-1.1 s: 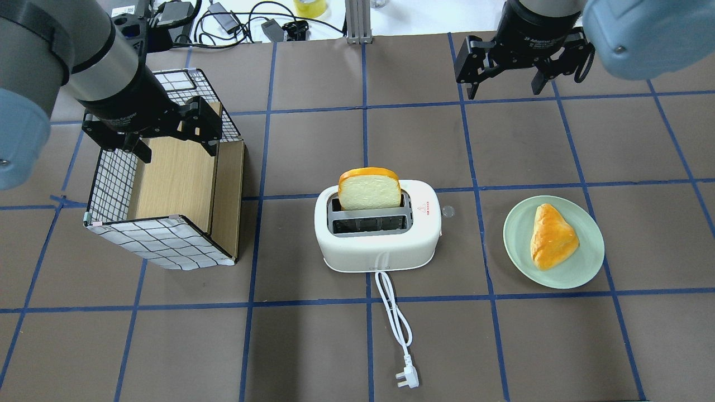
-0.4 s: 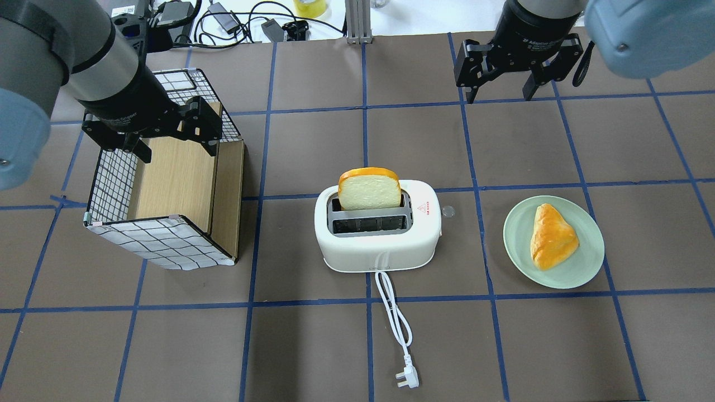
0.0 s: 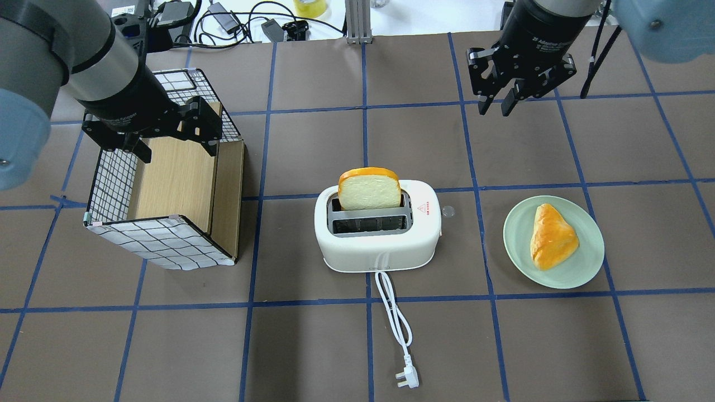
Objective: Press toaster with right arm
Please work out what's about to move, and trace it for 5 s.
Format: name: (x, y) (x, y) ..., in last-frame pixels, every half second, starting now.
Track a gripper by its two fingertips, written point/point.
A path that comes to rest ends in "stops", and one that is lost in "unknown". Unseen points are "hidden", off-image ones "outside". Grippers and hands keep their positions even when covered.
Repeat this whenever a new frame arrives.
slice of bread: (370, 194) (370, 194) (370, 194) (370, 194) (370, 194) (371, 201) (371, 206) (371, 209) (371, 210) (370, 205) (370, 199)
robot's right gripper: (481, 112)/(504, 114) (480, 123)/(480, 123) (460, 164)/(460, 164) (452, 198)/(452, 198) (449, 209)/(449, 209) (448, 212)/(448, 212) (446, 217)/(446, 217) (445, 221)/(445, 221) (448, 215)/(448, 215) (455, 200)/(455, 200) (485, 181)/(485, 181)

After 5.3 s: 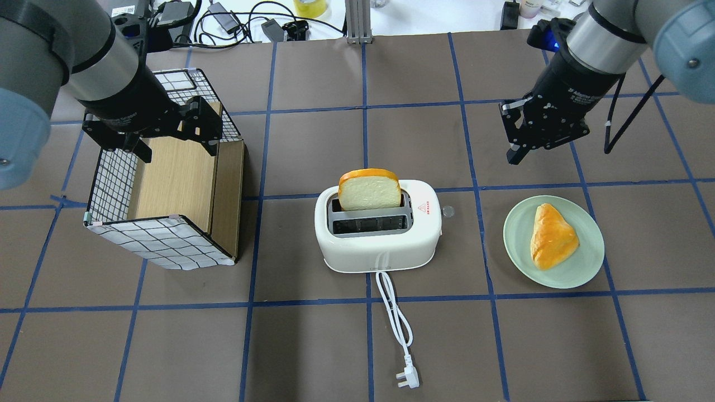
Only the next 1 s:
robot's right gripper: (510, 162)/(510, 162) (523, 129)/(523, 129) (502, 97)/(538, 97)

